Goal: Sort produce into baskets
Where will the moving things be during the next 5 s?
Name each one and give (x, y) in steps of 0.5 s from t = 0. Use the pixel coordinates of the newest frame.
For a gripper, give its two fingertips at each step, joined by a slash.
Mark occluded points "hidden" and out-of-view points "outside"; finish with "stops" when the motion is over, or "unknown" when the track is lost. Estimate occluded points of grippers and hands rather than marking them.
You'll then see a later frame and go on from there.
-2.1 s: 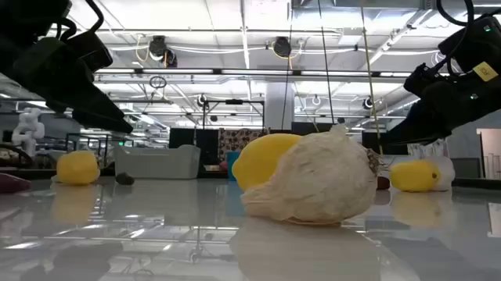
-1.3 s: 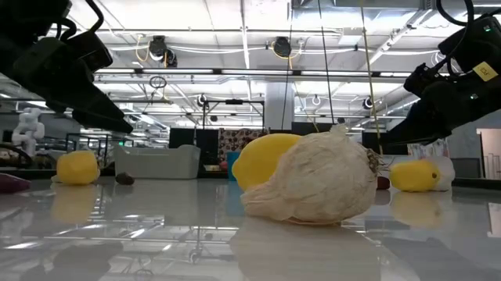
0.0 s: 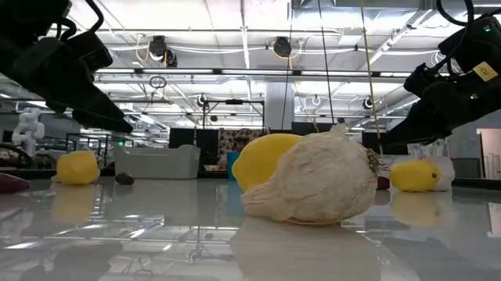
robot's left gripper: (132, 132)/(122, 118) (132, 131)/(122, 118) (132, 132)/(122, 118) (132, 131)/(122, 118) (138, 126)/(140, 113) (140, 125)/(149, 101) (143, 119)/(142, 88) (130, 88)/(128, 61) (92, 114)/(115, 100) (70, 136)/(92, 136) (56, 157)/(80, 164)
robot's right gripper: (379, 142)/(379, 143) (379, 142)/(379, 143) (379, 142)/(379, 143) (379, 142)/(379, 143) (379, 142)/(379, 143) (368, 117)/(368, 119) (364, 83)/(363, 86) (356, 58)/(354, 61) (343, 3)/(333, 20) outside/(323, 21) outside/(322, 14)

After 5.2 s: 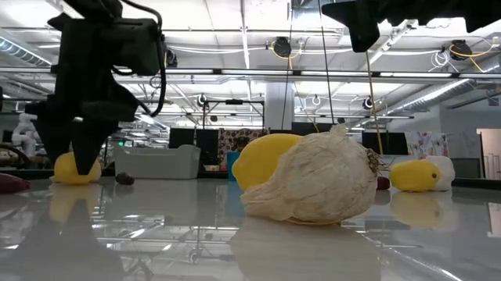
yellow lemon: (77, 168) (81, 167) (87, 164) (125, 140) (165, 113) hidden hidden hidden hidden hidden hidden
robot's left gripper: (59, 172)/(84, 178) (63, 178)/(88, 183) (70, 179)/(87, 183) (136, 138)/(150, 136) (148, 130)/(163, 130) (144, 135)/(162, 136) (171, 135)/(187, 124) (237, 78)/(231, 47) (297, 61)/(267, 15) (305, 124)/(273, 100) (307, 150)/(275, 134)
robot's right gripper: outside/(321, 9) outside/(321, 5) outside/(321, 5) outside/(318, 9) (313, 24)/(311, 35) (310, 45)/(309, 51) (310, 52)/(310, 58) (311, 56)/(311, 62) stops

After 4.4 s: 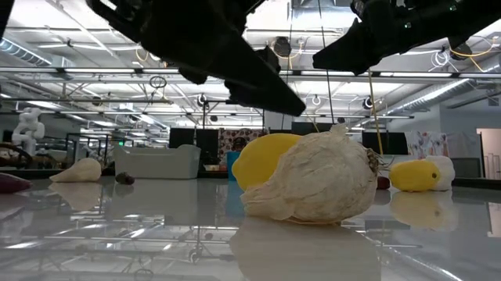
yellow lemon: (278, 167) (278, 167) (278, 167) (278, 167) (259, 126) (185, 112) (170, 120) hidden hidden hidden hidden
robot's left gripper: (305, 114)/(273, 85) (308, 149)/(275, 133) (299, 171)/(264, 161) (296, 177)/(264, 167) (265, 132)/(249, 122) (175, 107)/(174, 109) (164, 118)/(170, 120) (166, 137)/(173, 139) (164, 135)/(171, 133) (136, 121)/(131, 106) (67, 90)/(20, 59)

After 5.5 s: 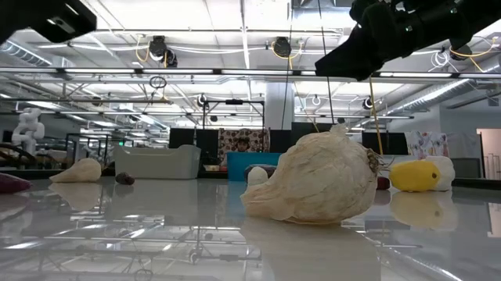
orange-yellow lemon: hidden hidden hidden hidden (124, 162) (222, 169) (248, 172) (250, 172) (239, 158) (225, 140) (211, 121)
small white vegetable: (258, 178) (258, 178) (258, 178) (258, 178) (258, 178) hidden hidden hidden hidden hidden (277, 178)
robot's left gripper: outside outside outside outside (88, 98)/(48, 97) (170, 88)/(167, 90) (204, 102)/(203, 98) (259, 115)/(250, 112) (264, 163)/(256, 171) (263, 182)/(253, 194) (229, 131)/(224, 136)
robot's right gripper: (314, 66)/(315, 73) (315, 67)/(315, 74) (315, 67)/(315, 74) (315, 67)/(315, 74) (315, 67)/(315, 74) (315, 69)/(315, 76) (318, 76)/(318, 81) (319, 80)/(318, 83) (317, 79)/(316, 79) (312, 67)/(313, 71) (314, 71)/(314, 74)

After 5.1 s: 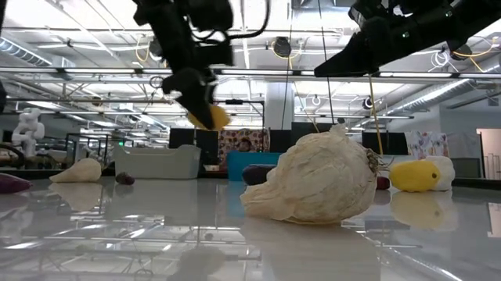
orange-yellow lemon: (208, 118) (190, 133) (171, 148) hidden hidden hidden hidden hidden hidden hidden hidden
yellow lemon with dark stem spot: (415, 176) (415, 176) (415, 176) (415, 176) (415, 176) (415, 176) (415, 176) (415, 176) (415, 175) (416, 174) (362, 142)
robot's left gripper: (211, 125)/(207, 129) (161, 133)/(169, 137) (157, 137)/(172, 142) (172, 131)/(186, 131) (209, 115)/(213, 107) (171, 89)/(161, 106) (152, 46)/(154, 34) (159, 34)/(150, 5) (159, 31)/outside (160, 35)/(145, 4) (147, 75)/(158, 61)
robot's right gripper: (314, 72)/(314, 74) (313, 71)/(314, 74) (317, 79)/(317, 82) (317, 79)/(316, 81) (316, 70)/(316, 78) (364, 103)/(368, 113) (393, 122)/(404, 128) (402, 149)/(414, 150) (392, 158)/(410, 157) (410, 191)/(421, 182) (384, 162)/(392, 162)

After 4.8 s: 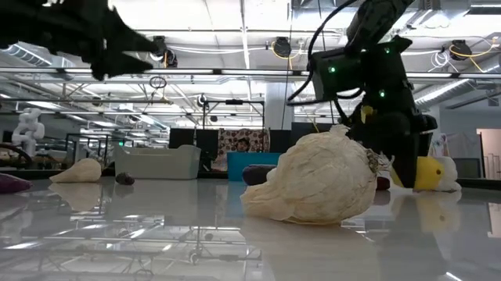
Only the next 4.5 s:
yellow lemon with dark stem spot: (417, 173) (280, 95) (207, 89) (170, 119) (164, 151) stops
robot's left gripper: (153, 69)/(160, 52) (136, 81)/(152, 75) (136, 83)/(152, 81) (136, 83)/(152, 84) (137, 84)/(152, 84) (146, 84)/(157, 82) (163, 54)/(148, 32) stops
robot's right gripper: (413, 185)/(421, 181) (262, 98)/(271, 109) (187, 93)/(196, 100) (161, 106)/(174, 116) (173, 91)/(184, 106) (226, 72)/(238, 89) (292, 15)/(296, 47) outside outside outside

